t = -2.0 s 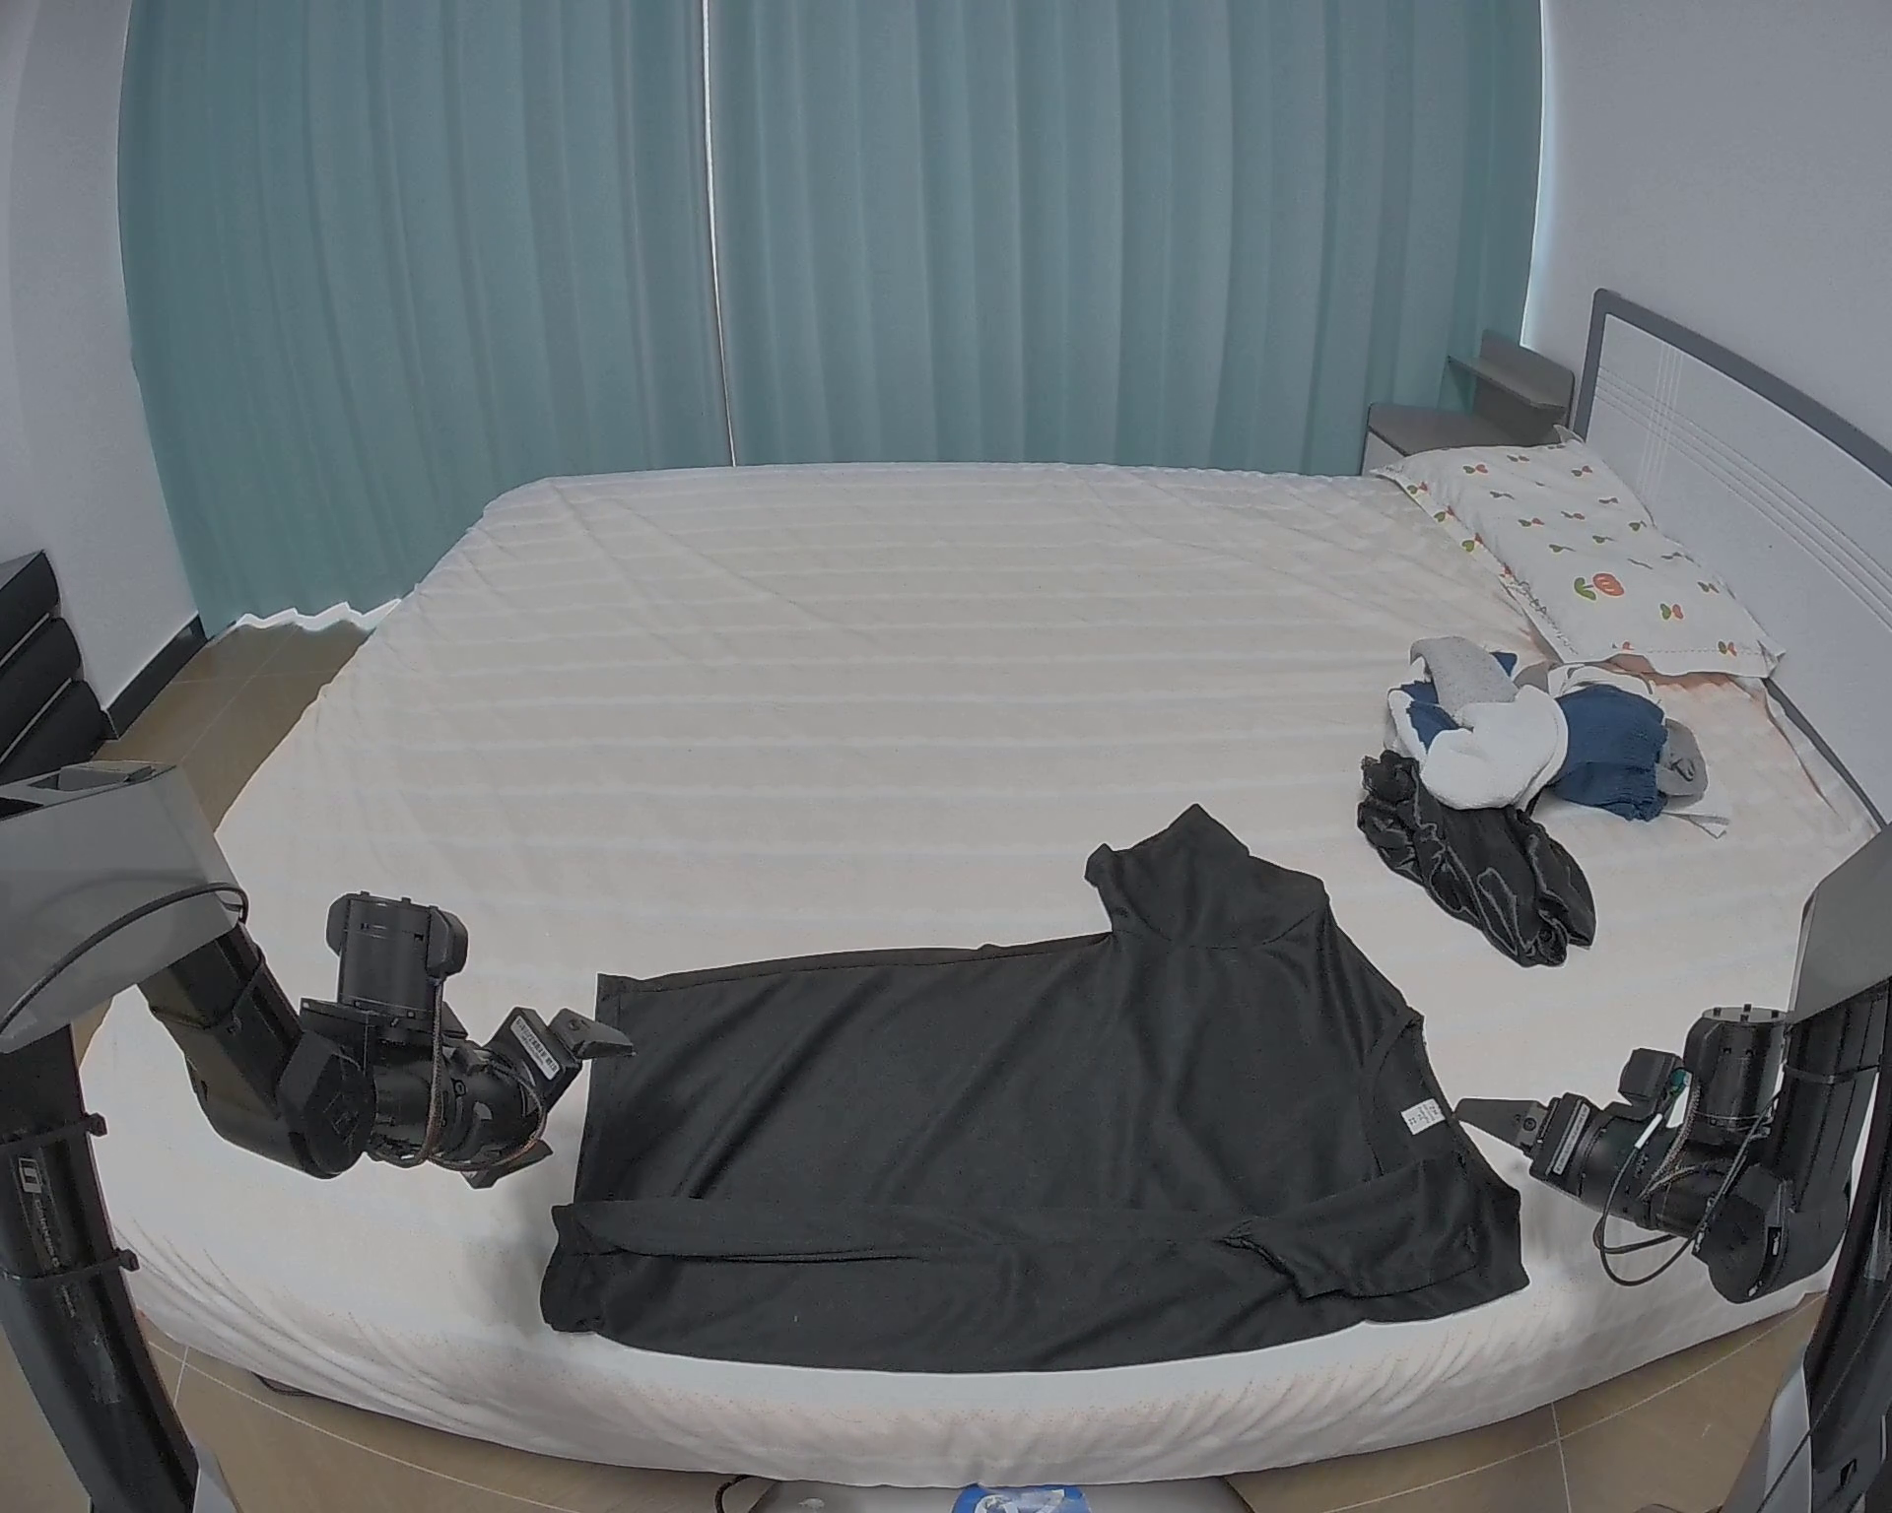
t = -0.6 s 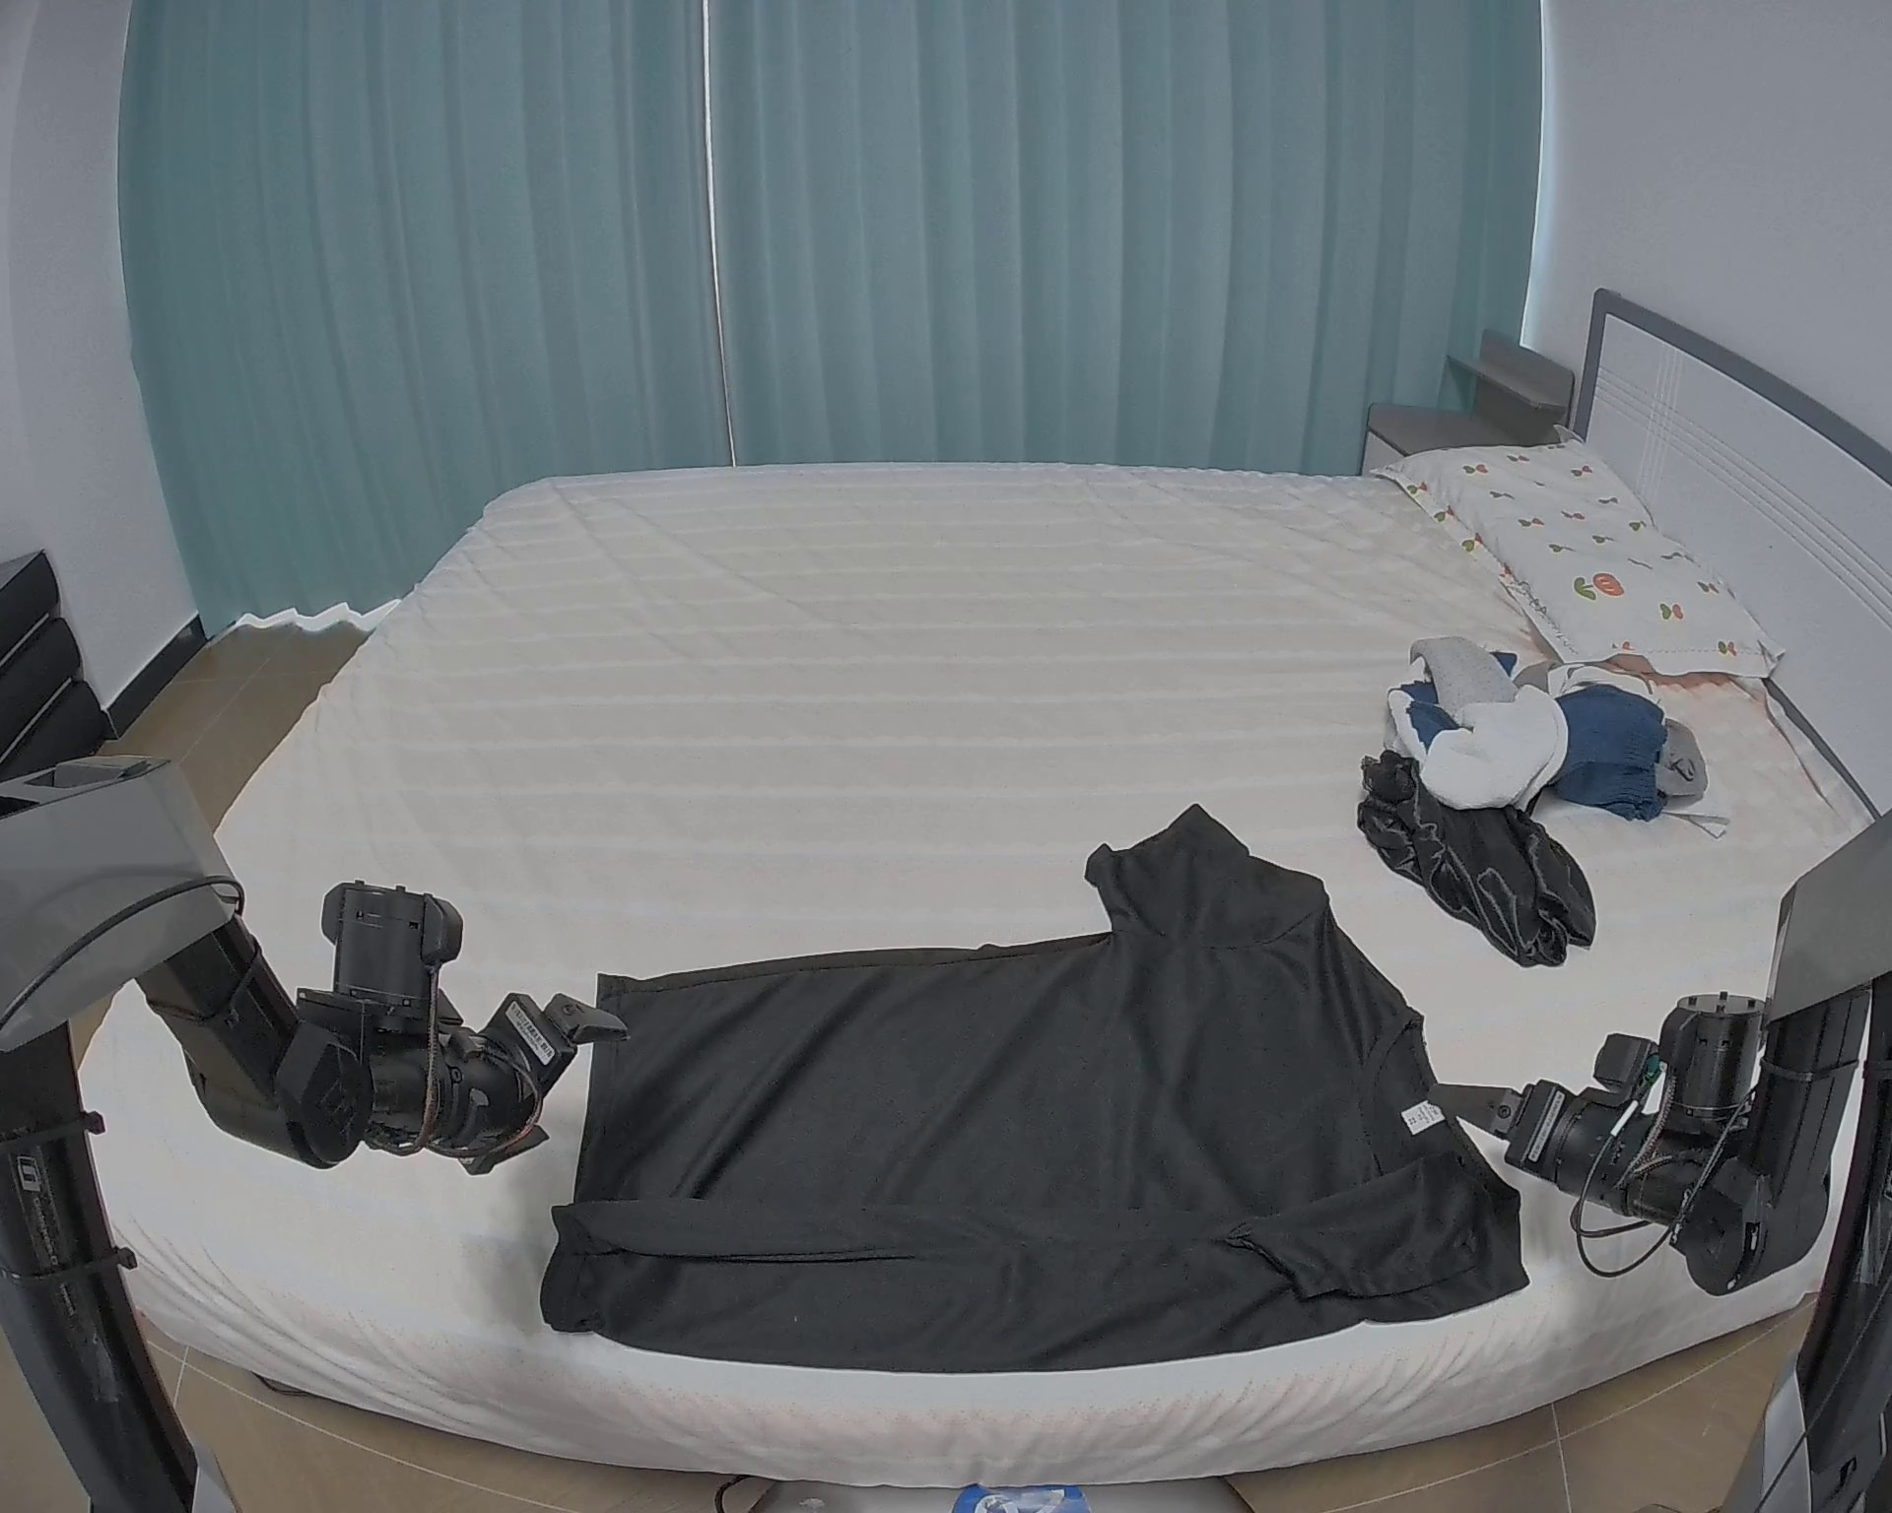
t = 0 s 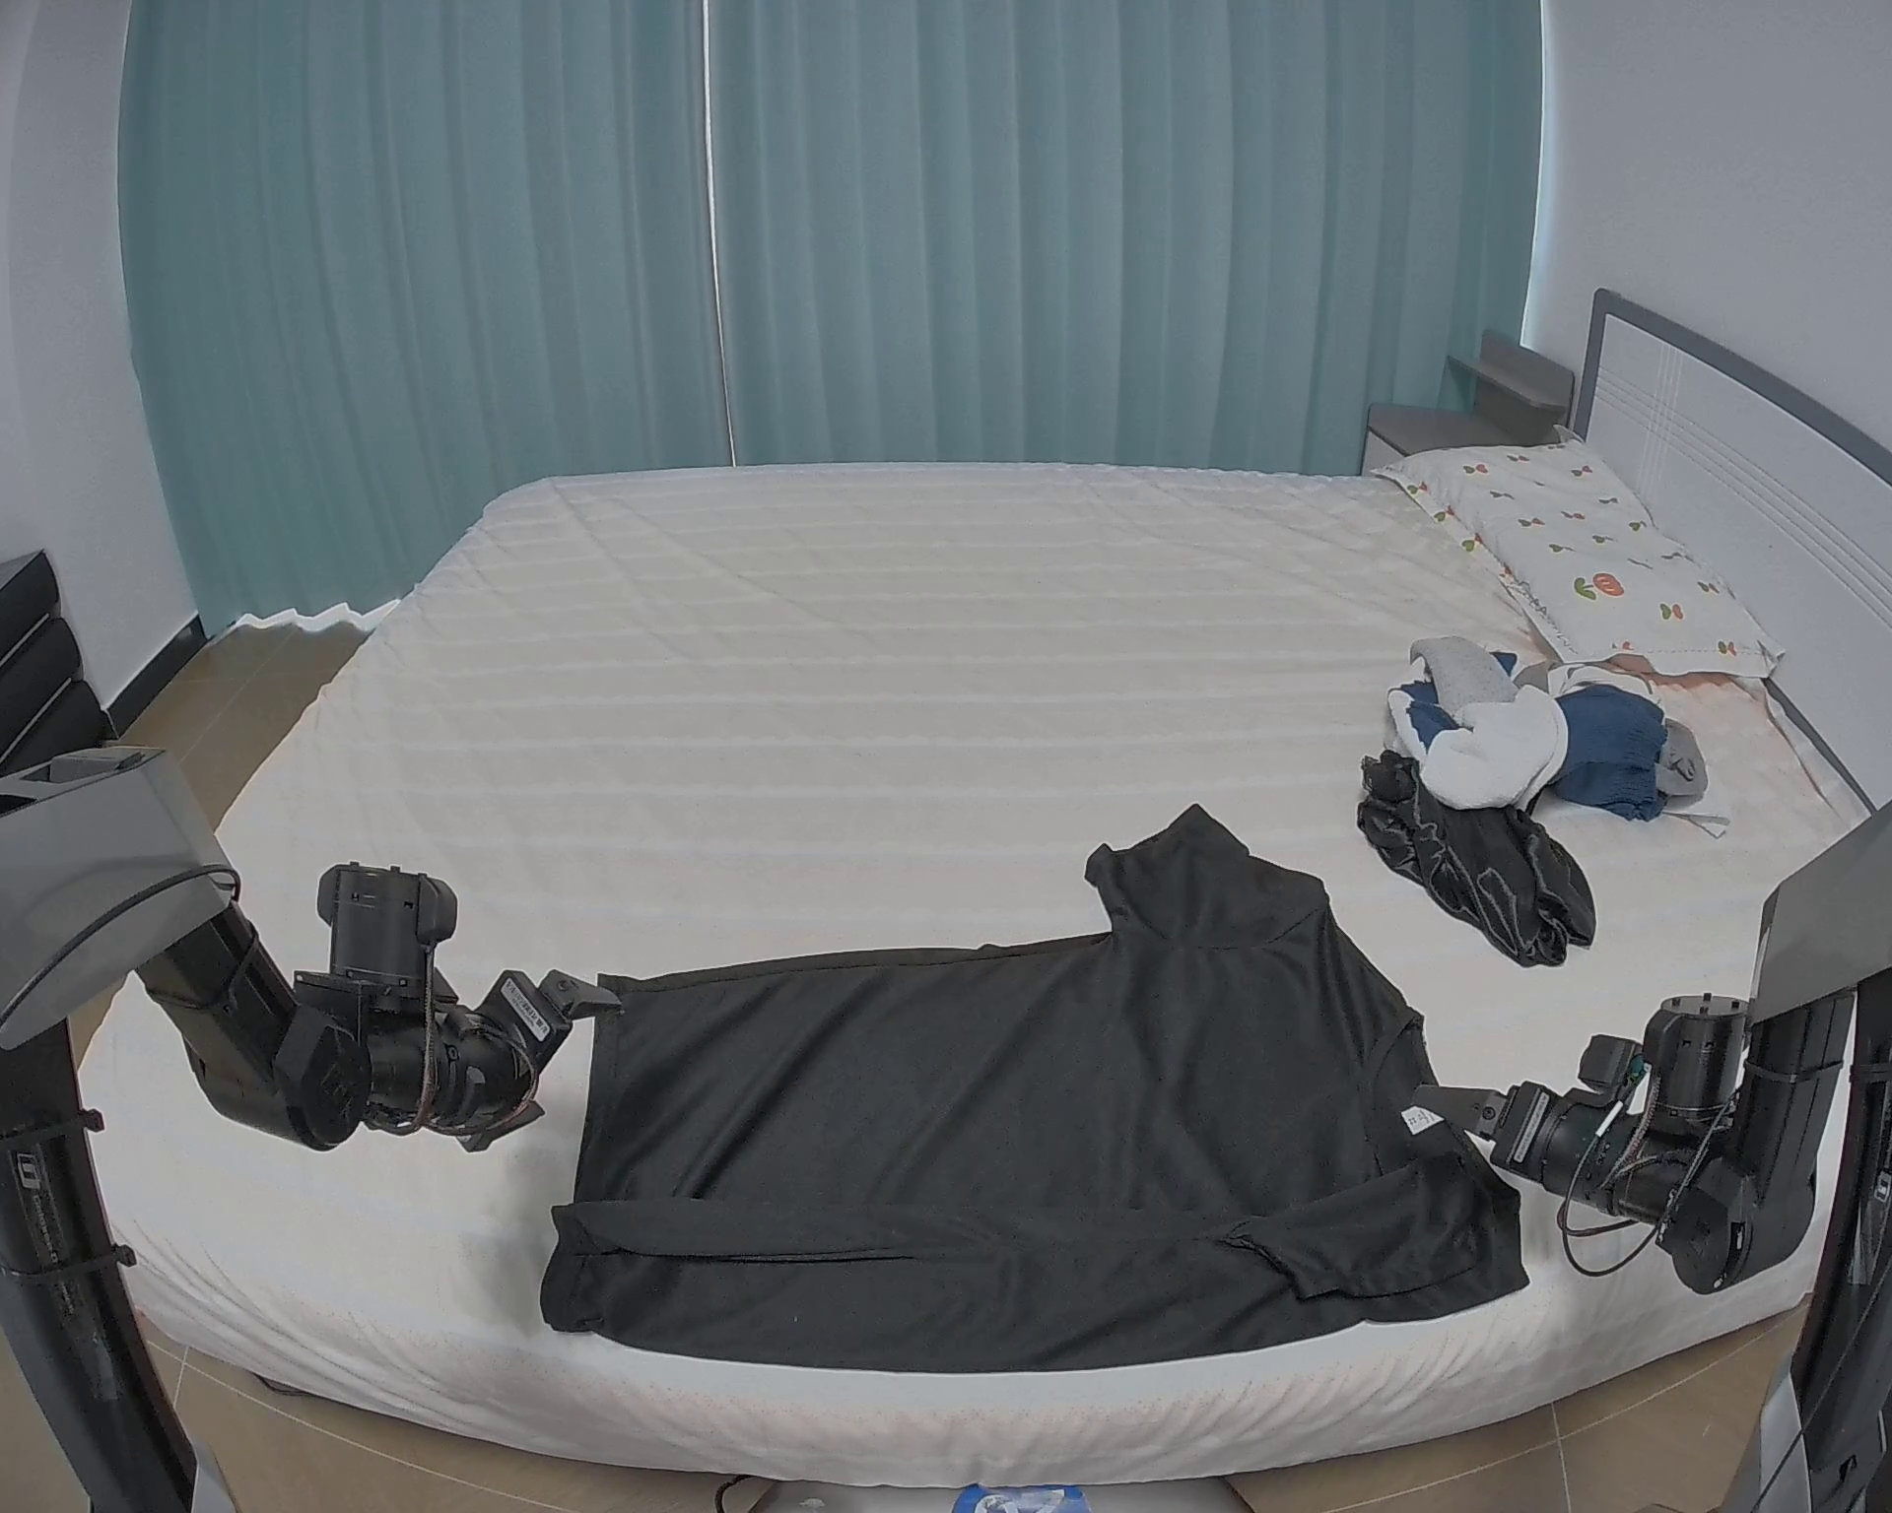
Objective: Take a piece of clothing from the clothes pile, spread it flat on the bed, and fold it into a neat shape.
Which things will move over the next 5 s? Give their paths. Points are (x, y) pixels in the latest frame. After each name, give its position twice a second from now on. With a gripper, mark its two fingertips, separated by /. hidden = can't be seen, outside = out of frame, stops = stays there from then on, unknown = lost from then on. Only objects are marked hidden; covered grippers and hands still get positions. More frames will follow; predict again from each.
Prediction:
black T-shirt: (1053, 1135) (1053, 1135) (1053, 1135) (1053, 1135) (1053, 1135) (1053, 1135) (1053, 1135) (1053, 1135) (1039, 1125) (1025, 1114) (1017, 1118)
robot's left gripper: (541, 1106)/(616, 1007) (555, 1022)/(629, 926) (590, 984)/(673, 915) (603, 993)/(684, 928) (629, 975)/(634, 971) (617, 970)/(622, 965) (611, 980)/(616, 975) (601, 983)/(606, 978) (597, 962)/(603, 957) (560, 900)/(566, 894) (551, 896)/(556, 891)
robot's right gripper: (1424, 1087)/(1493, 1123) (1428, 1083)/(1498, 1120) (1429, 1089)/(1499, 1126) (1424, 1081)/(1495, 1117) (1405, 1047)/(1476, 1085) (1349, 914)/(1433, 959) (1287, 853)/(1374, 896) (1271, 873)/(1323, 898) (1321, 865)/(1326, 869) (1354, 828)/(1359, 832) (1376, 853)/(1380, 857)

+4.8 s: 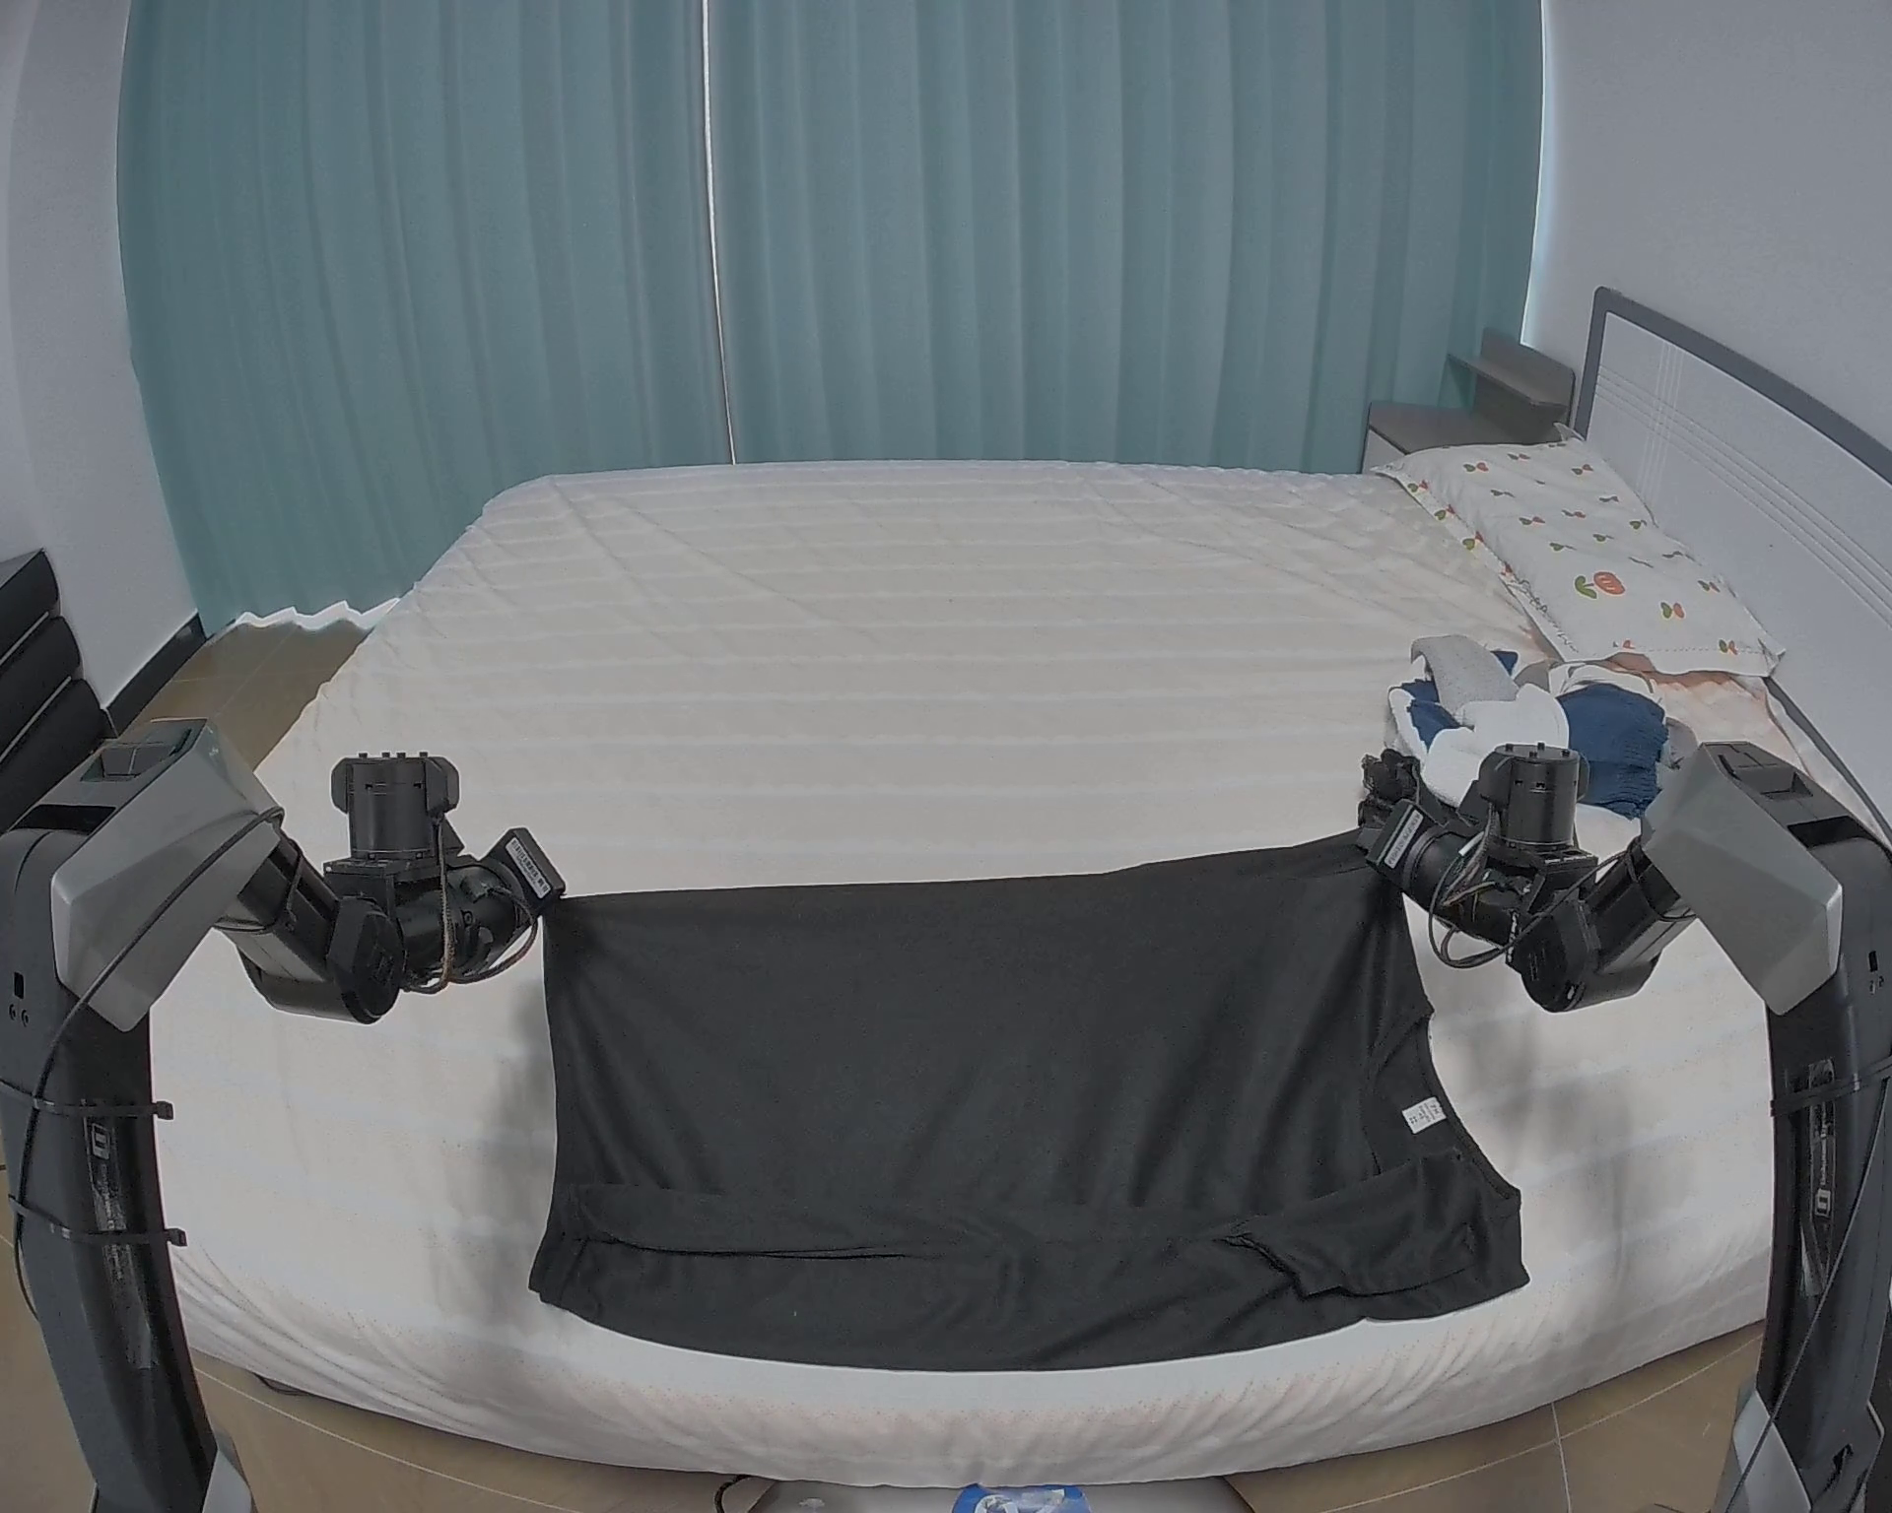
black T-shirt: (1017, 1108) (1017, 1134) (1019, 1163) (1029, 1195) stops
robot's left gripper: (552, 891)/(557, 885) (553, 912)/(559, 907) (541, 955)/(547, 951) (539, 1066)/(546, 1063) (532, 1133)/(597, 1110) (507, 1140)/(594, 1073) (495, 1121)/(566, 1031) (497, 1128)/(569, 1039) stops
robot's right gripper: (1374, 831)/(1379, 835) (1389, 872)/(1394, 876) (1404, 951)/(1409, 955) (1403, 1075)/(1408, 1077) (1381, 1120)/(1415, 1132) (1389, 1039)/(1463, 1082) (1312, 1024)/(1391, 1061) (1309, 1047)/(1363, 1069) (1373, 1072)/(1377, 1073) (1395, 1091)/(1405, 1094) (1391, 1068)/(1470, 1112)

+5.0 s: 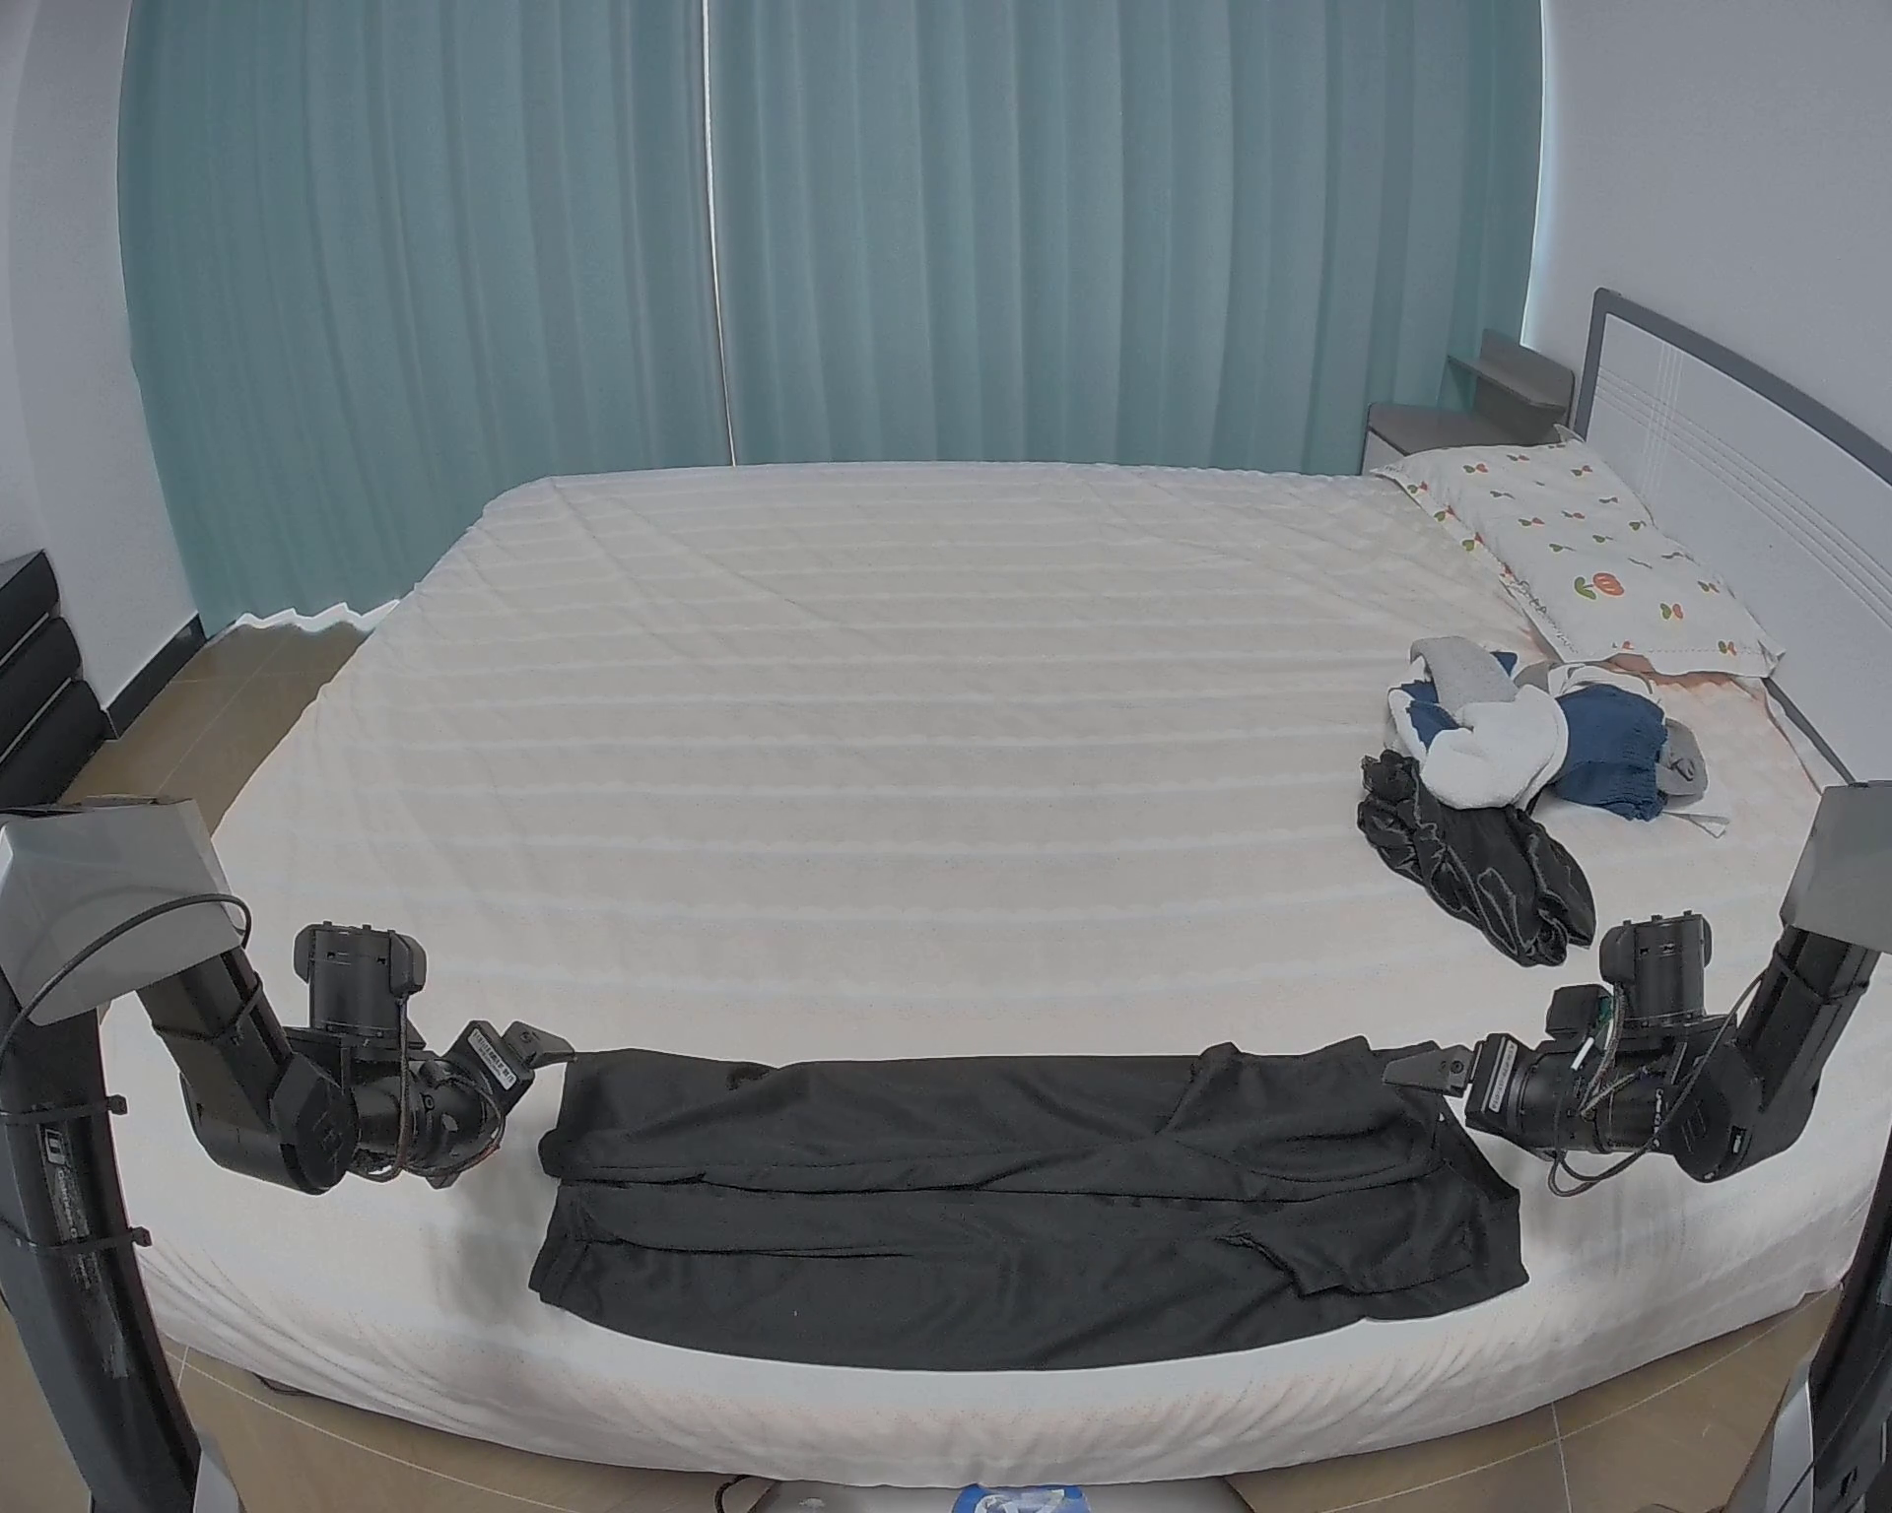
robot's left gripper: (499, 1139)/(572, 1051) (527, 1170)/(615, 1092) (567, 1131)/(572, 1127) (561, 1093)/(566, 1089) (554, 1081)/(559, 1076) (533, 1036)/(539, 1032) (528, 1038)/(534, 1034) (527, 1048)/(533, 1044) (527, 1047)/(533, 1044) (528, 1035)/(534, 1031) (539, 958)/(545, 954)
robot's right gripper: (1391, 1068)/(1470, 1112) (1374, 1096)/(1456, 1168) (1359, 1110)/(1447, 1184) (1343, 1089)/(1432, 1166) (1392, 1124)/(1397, 1129) (1414, 1092)/(1420, 1096) (1420, 1147)/(1426, 1151) (1365, 1105)/(1448, 1186) (1318, 1108)/(1398, 1199) (1361, 1143)/(1366, 1148) (1384, 1017)/(1388, 1022)

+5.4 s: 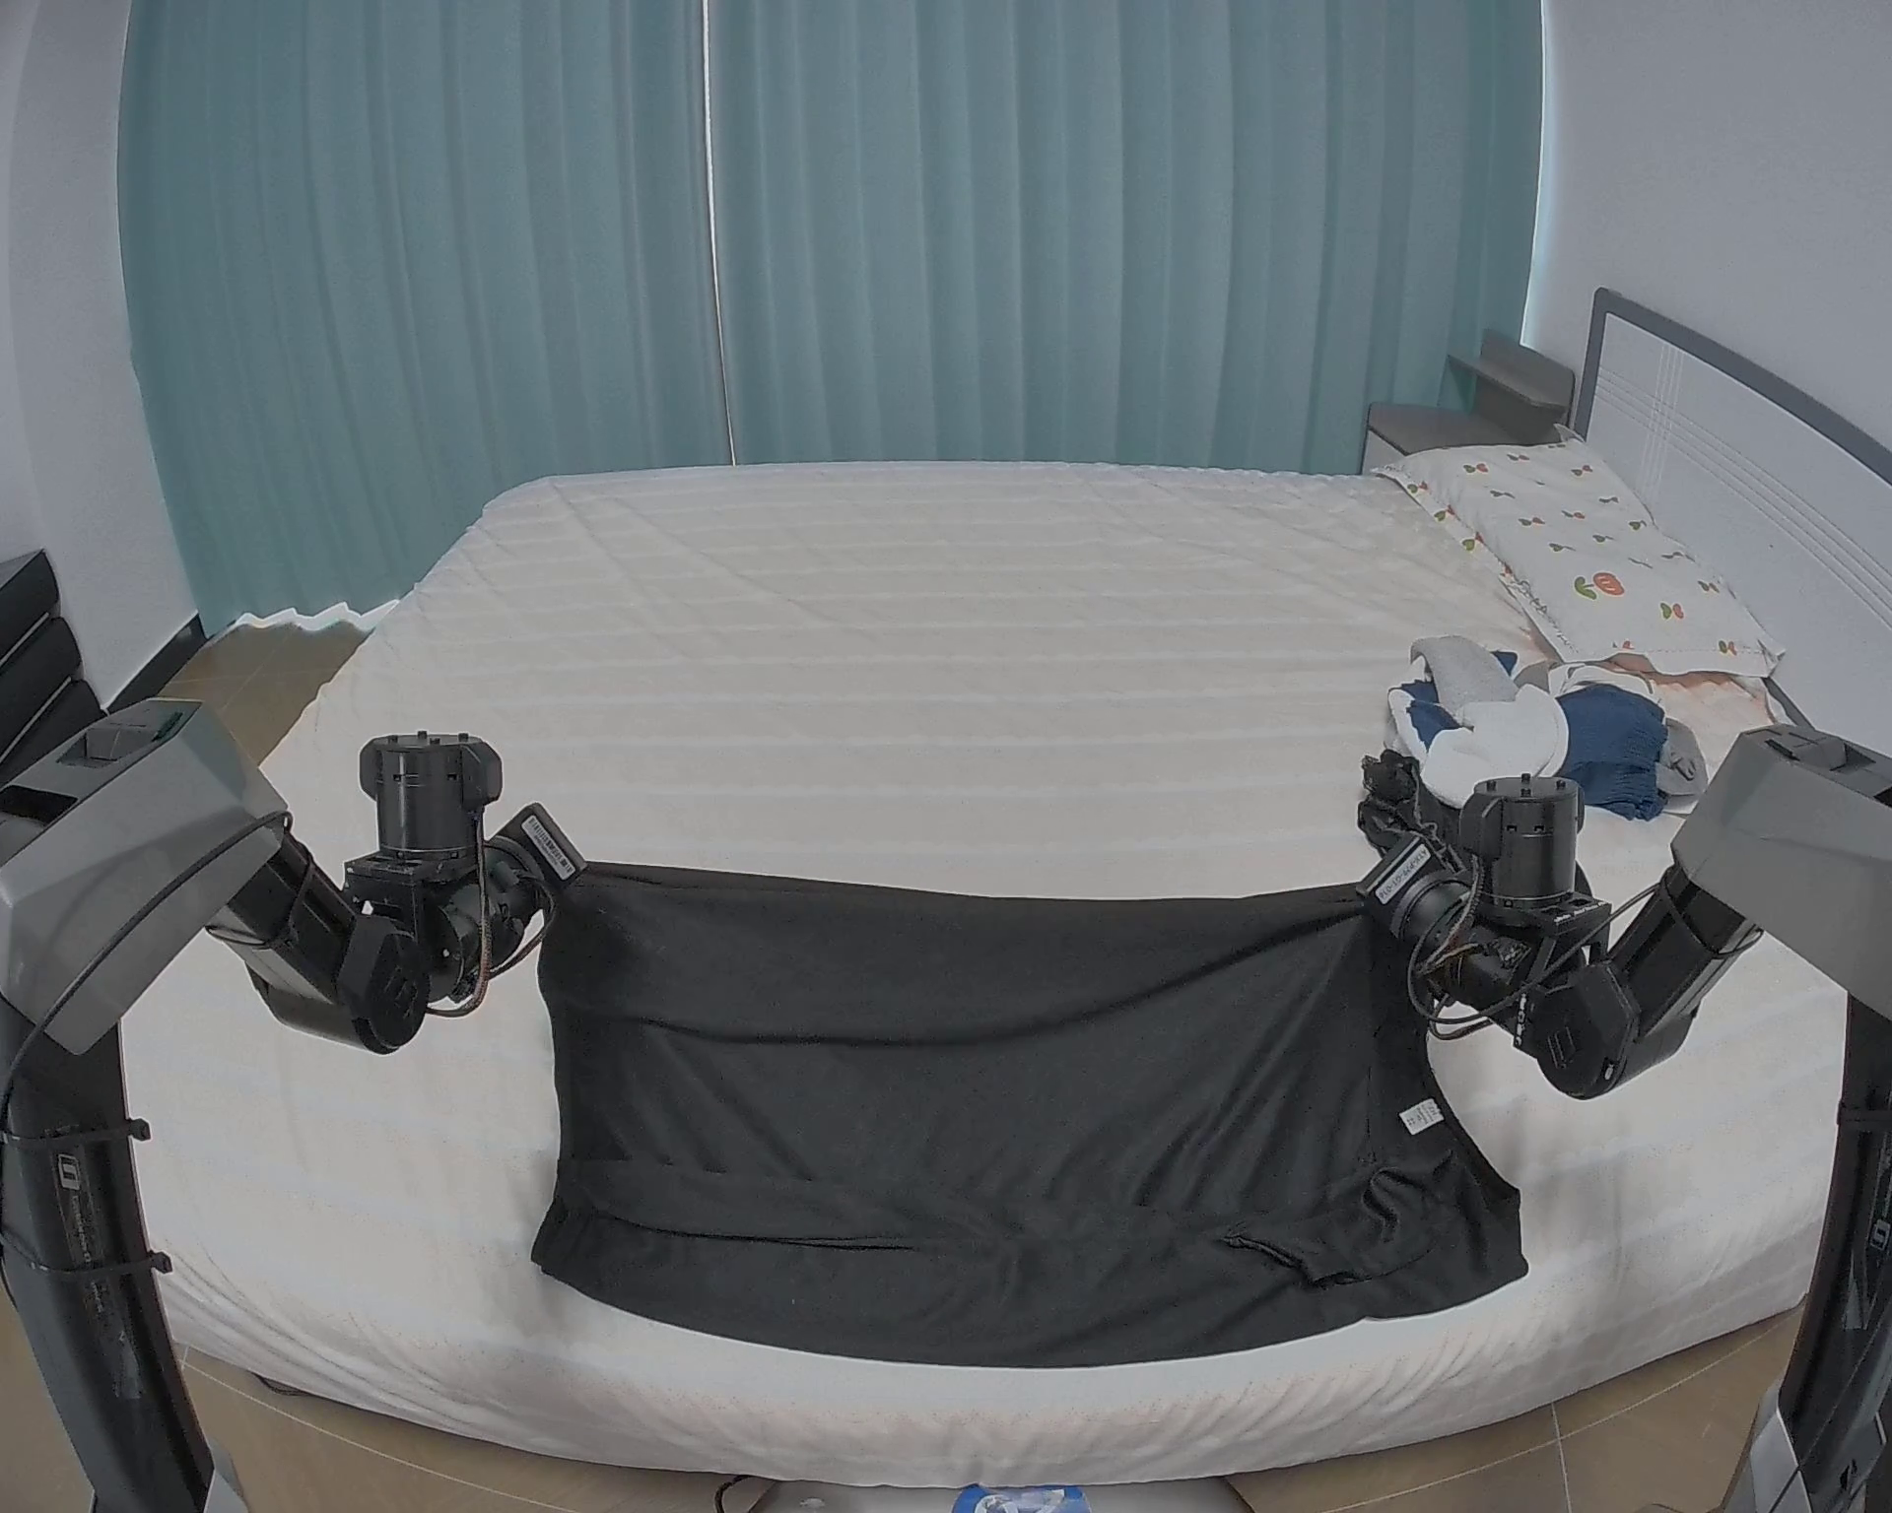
black T-shirt: (1011, 1120) (1023, 1167) (1038, 1182) stops
robot's left gripper: (539, 861)/(544, 857) (535, 974)/(541, 971) (546, 1099)/(552, 1096) (485, 1143)/(589, 1095) (510, 1187)/(600, 1123) (544, 1227)/(584, 1214) (521, 1264)/(527, 1262) (483, 1273)/(554, 1252) (488, 1190)/(580, 1115) (595, 1234)/(697, 1159) (624, 1242)/(731, 1172)
robot's right gripper: (1376, 879)/(1379, 885) (1386, 991)/(1391, 995) (1375, 1119)/(1380, 1123) (1358, 1074)/(1445, 1134) (1404, 1090)/(1483, 1157) (1403, 1123)/(1482, 1188) (1404, 1128)/(1482, 1193) stops

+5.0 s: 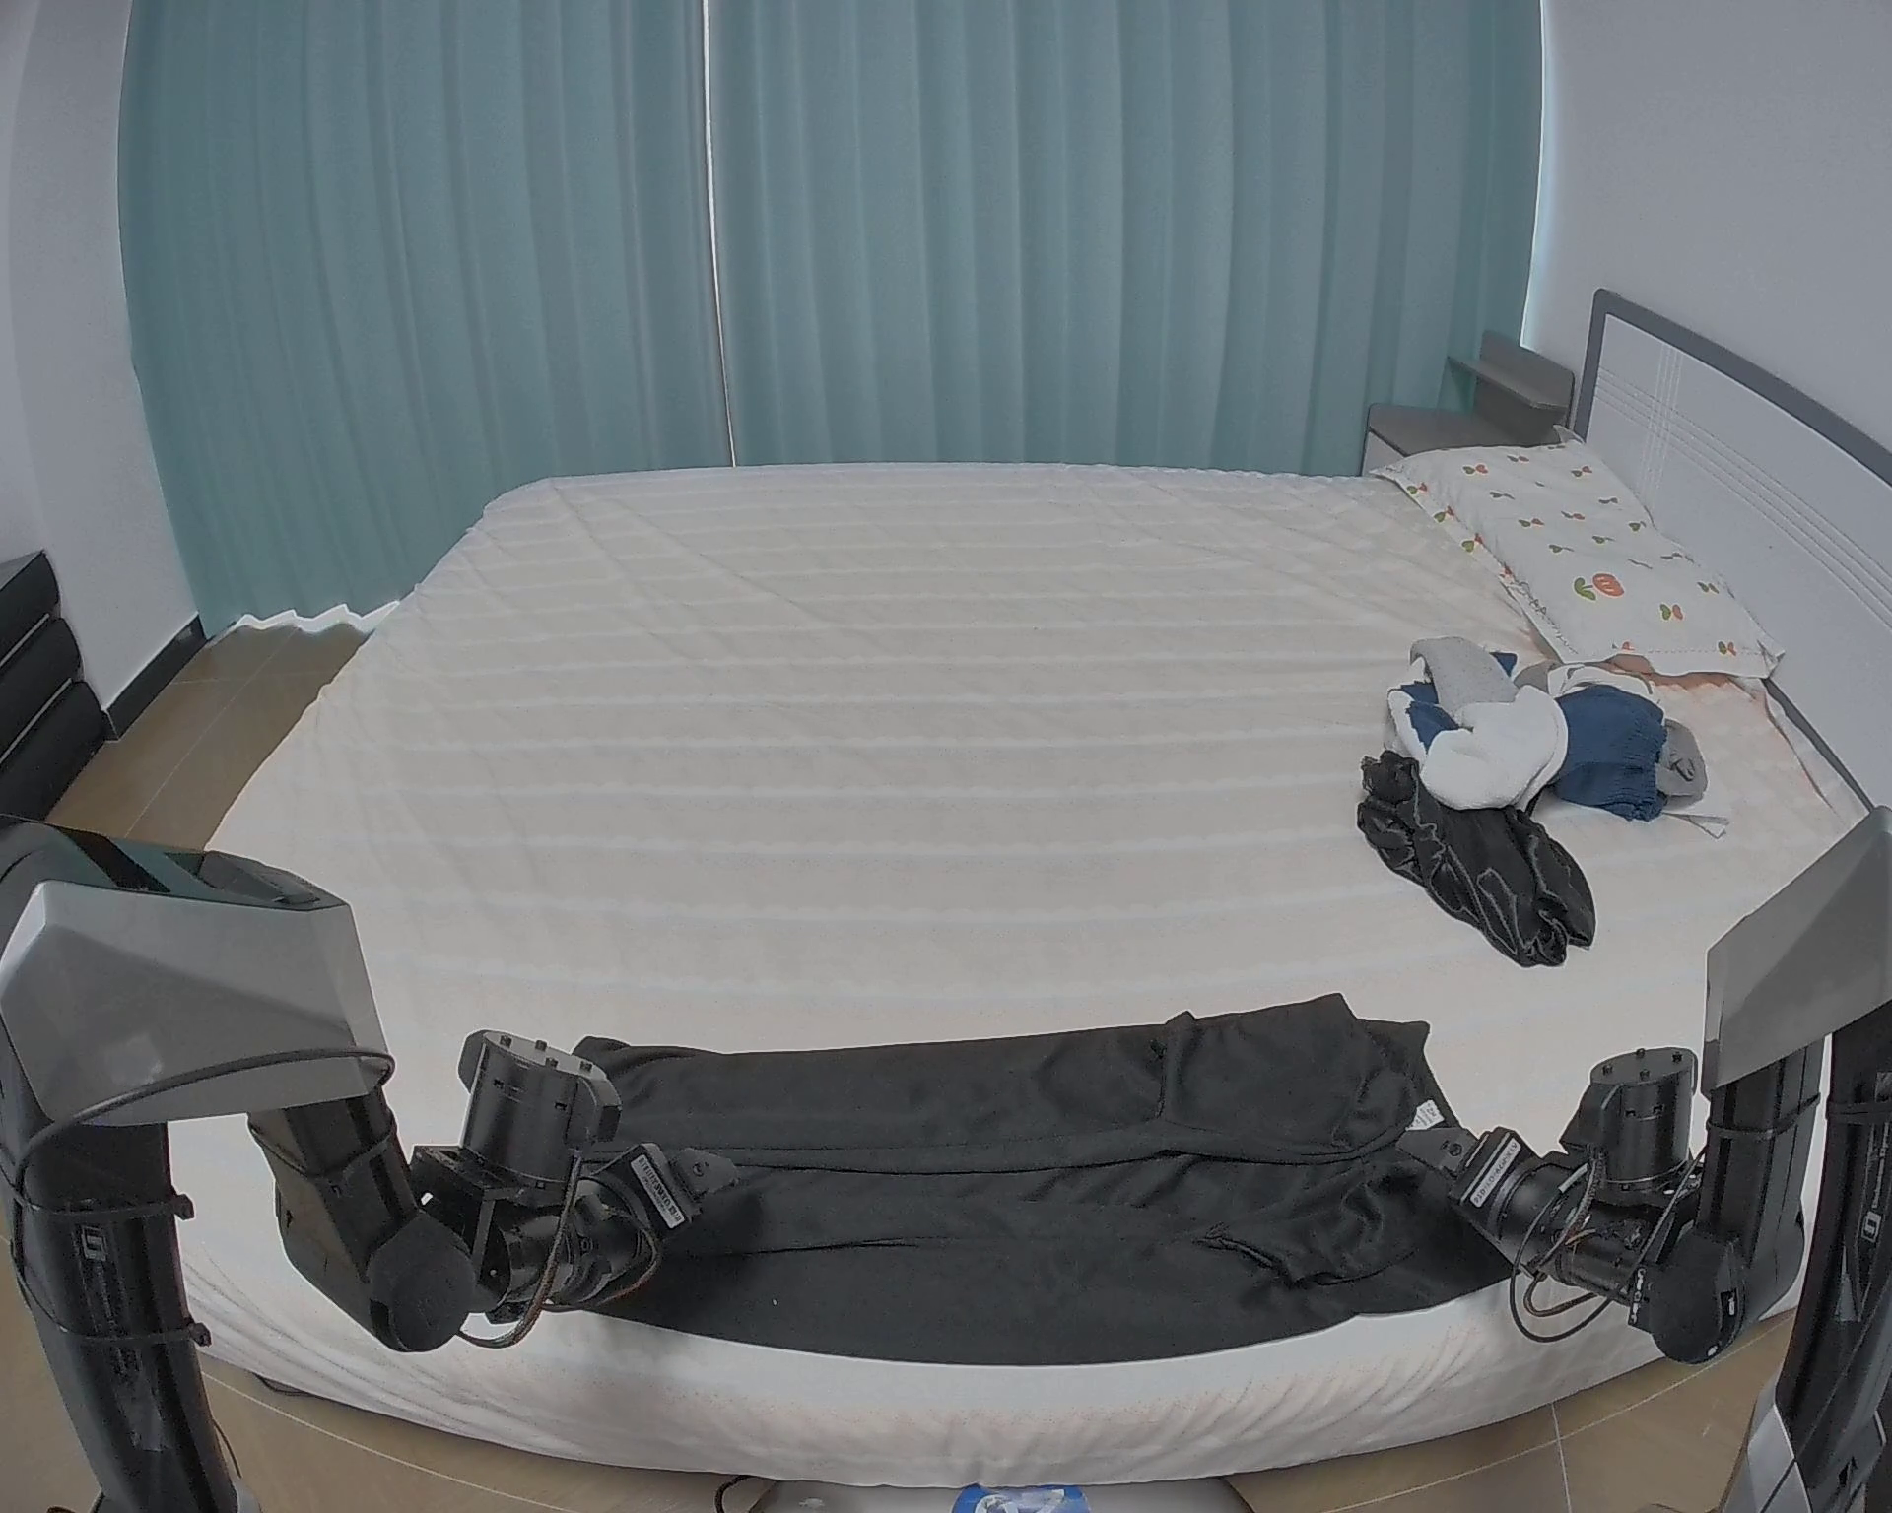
black T-shirt: (1029, 1182) (1029, 1182) (1029, 1182) (1029, 1182) (1029, 1182) (1015, 1182) (997, 1182) (979, 1182) (971, 1167) (965, 1149) (949, 1136)
robot's left gripper: (624, 1242)/(731, 1172) (617, 1161)/(708, 1071) (575, 1153)/(660, 1062) (517, 1116)/(618, 1056) (546, 1129)/(653, 1092) (562, 1153)/(674, 1133) (607, 1167)/(616, 1166) (533, 1129)/(542, 1127) (507, 1129)/(515, 1126) (520, 1091)/(528, 1087) (582, 1073)/(591, 1069)
robot's right gripper: (1410, 1134)/(1483, 1205) (1410, 1138)/(1482, 1209) (1410, 1140)/(1483, 1211) (1406, 1148)/(1480, 1218) (1389, 1168)/(1462, 1236) (1384, 1172)/(1454, 1242) (1384, 1171)/(1454, 1241) stops

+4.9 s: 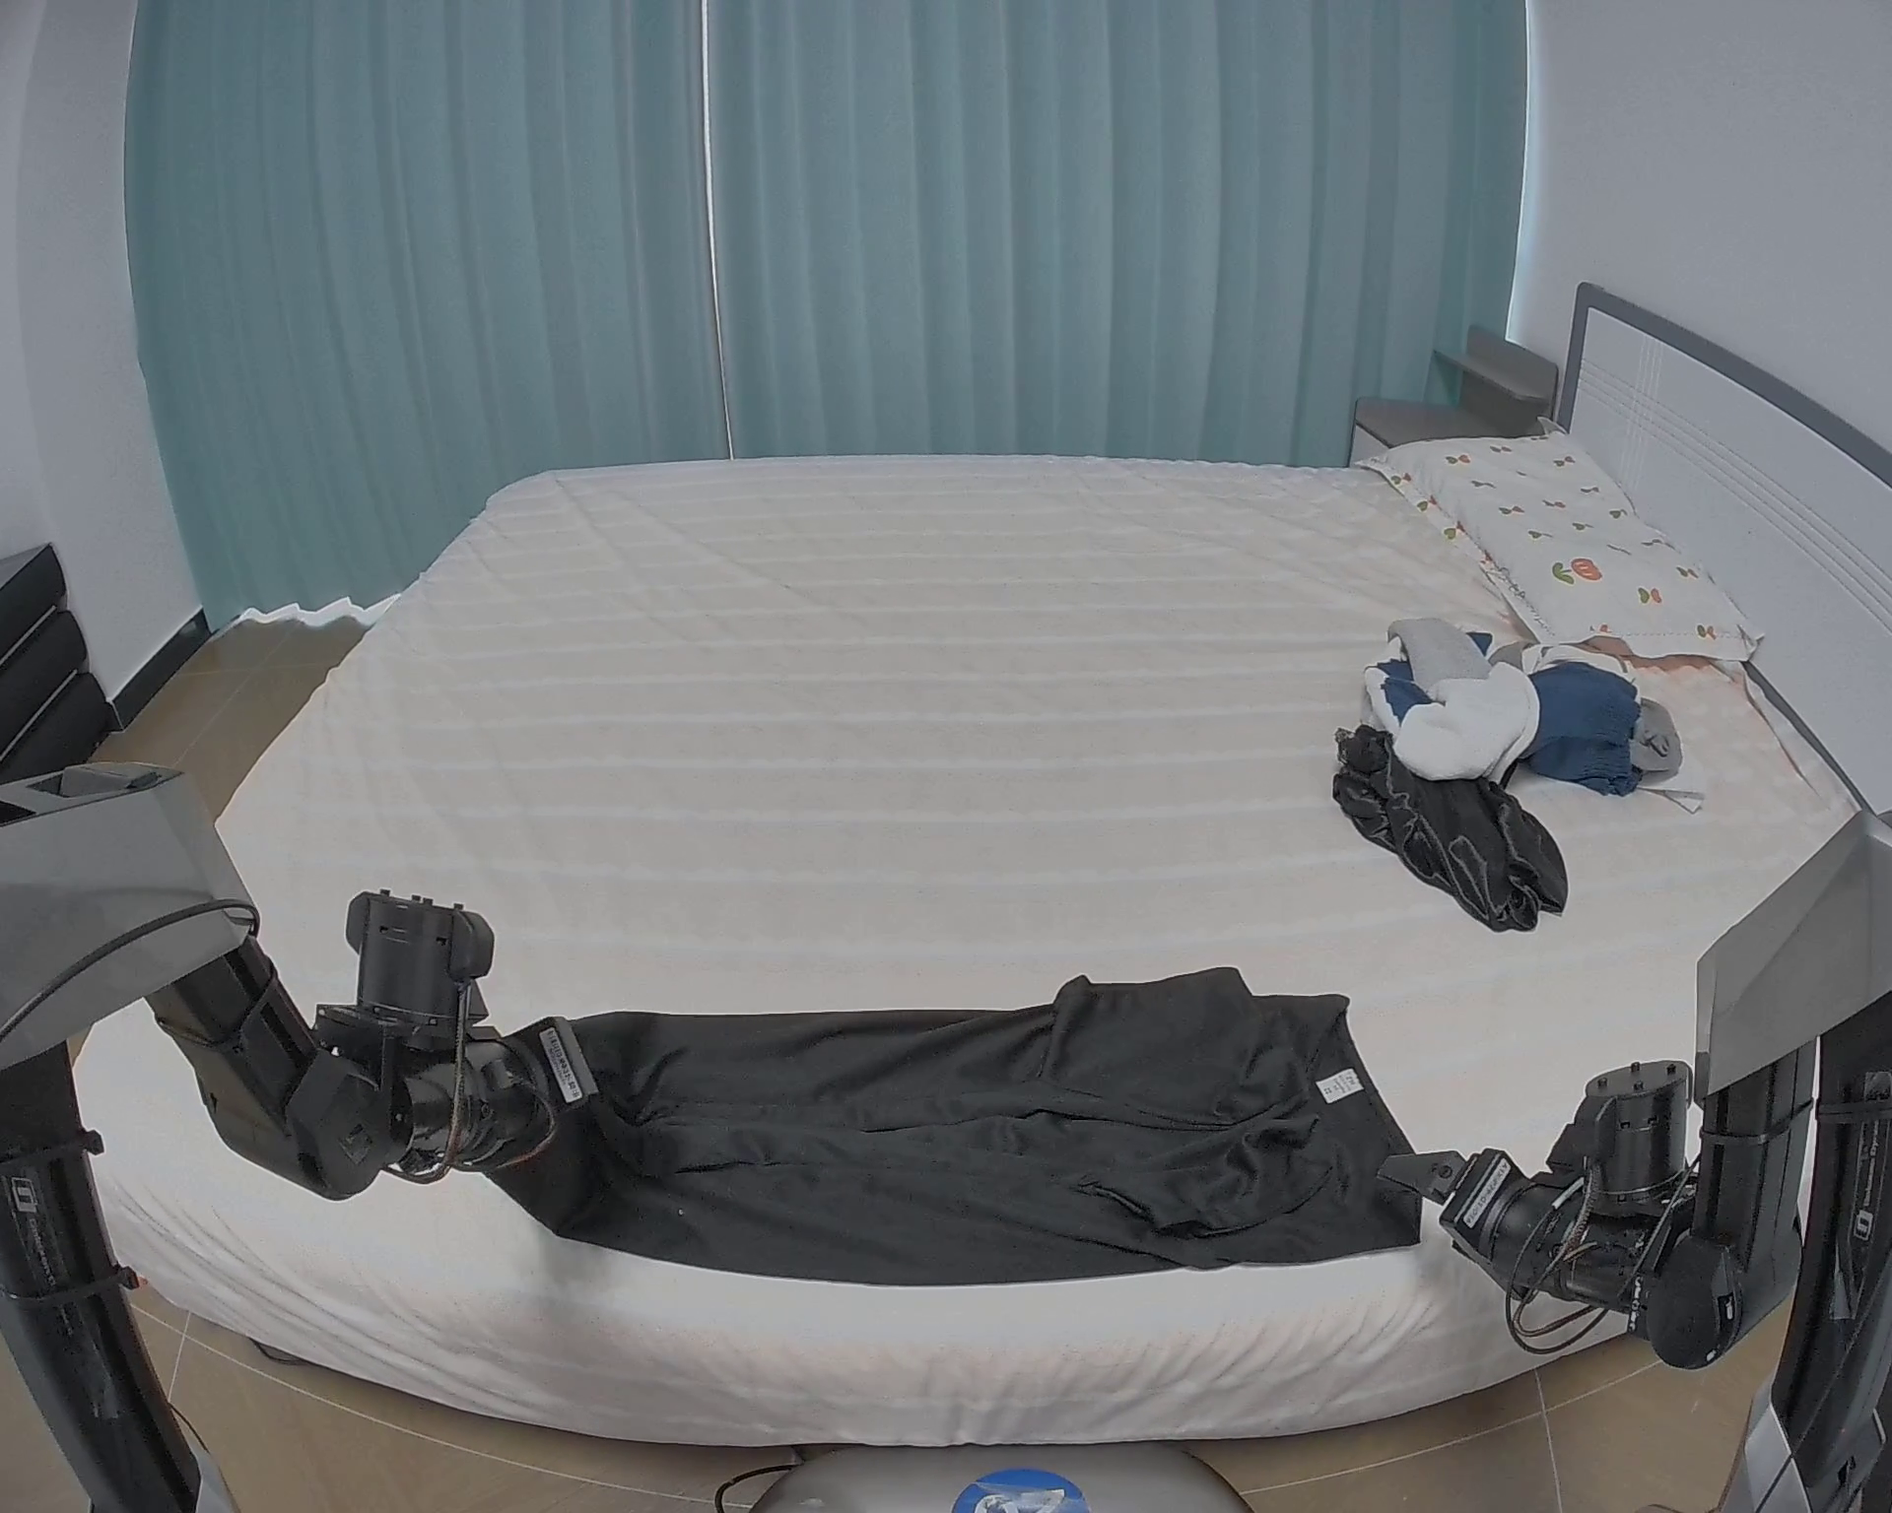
black T-shirt: (961, 1135) (902, 1141) (843, 1147) (788, 1158) (782, 1166) (800, 1164) (818, 1162) (928, 1164) (1038, 1169) (1060, 1173) (1061, 1175)
robot's left gripper: (567, 1077)/(576, 1073) (653, 1061)/(664, 1056) (789, 1026)/(800, 1020) (891, 1058)/(902, 1052) (893, 1099)/(1016, 999) (672, 1055)/(757, 931) (562, 1065)/(612, 937) (543, 1097)/(590, 972) stops
robot's right gripper: (1394, 1160)/(1463, 1232) (1395, 1159)/(1463, 1232) (1396, 1155)/(1464, 1228) (1395, 1156)/(1464, 1229) (1395, 1157)/(1463, 1230) (1329, 1123)/(1409, 1186) (1141, 1014)/(1245, 1076) (1044, 1037)/(1173, 1055) (1059, 1037)/(1191, 1010) (1132, 1078)/(1259, 1047) (1198, 1020)/(1315, 1005)

